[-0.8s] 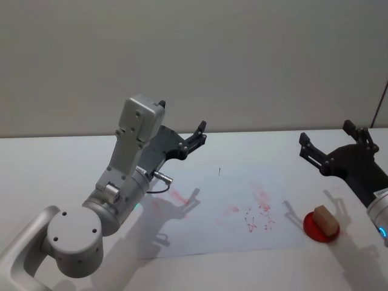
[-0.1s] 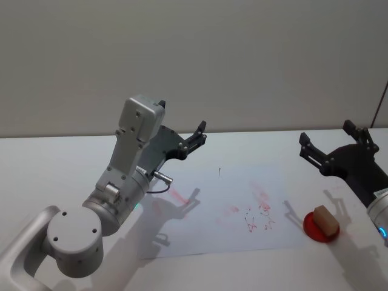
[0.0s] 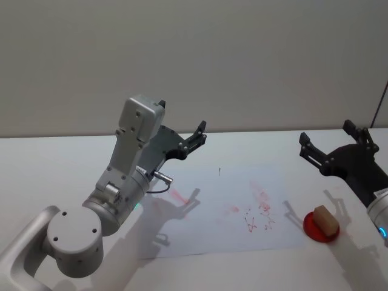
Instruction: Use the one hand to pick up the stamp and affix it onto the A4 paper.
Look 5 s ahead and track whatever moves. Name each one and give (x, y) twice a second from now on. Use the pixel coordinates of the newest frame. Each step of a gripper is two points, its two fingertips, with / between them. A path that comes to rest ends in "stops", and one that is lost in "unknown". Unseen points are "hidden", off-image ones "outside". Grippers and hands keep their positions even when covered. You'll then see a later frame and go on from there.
wooden block stamp: (326, 221) (326, 221) (326, 221) (326, 221) (326, 221) (326, 221) (326, 221) (326, 220) (314, 211) (286, 189) (259, 186)
robot's right gripper: (303, 139)/(344, 126) (303, 139)/(344, 126) (303, 141)/(344, 128) (311, 167)/(352, 156) (311, 204)/(349, 191) (308, 220)/(345, 207) (311, 222)/(337, 211) (320, 220)/(329, 216) (318, 214)/(326, 210) (291, 183)/(298, 179) (252, 183)/(259, 178)

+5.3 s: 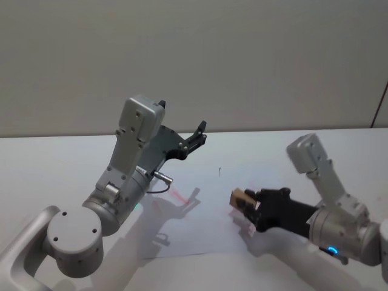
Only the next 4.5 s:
wooden block stamp: (243, 201) (241, 222) (245, 218) (259, 186) (300, 165) (338, 185) (344, 206) (331, 213) (323, 217) (319, 219)
white A4 paper with red marks: (217, 209) (216, 211) (220, 207) (224, 203) stops
robot's right gripper: (240, 202)/(246, 196) (239, 227)/(244, 221) (241, 230)/(247, 224) (252, 189)/(258, 183) (292, 160)/(301, 156) (340, 191)/(349, 188) (341, 209)/(349, 206) (325, 215)/(333, 212) (313, 219)/(327, 211) (303, 223)/(333, 208)

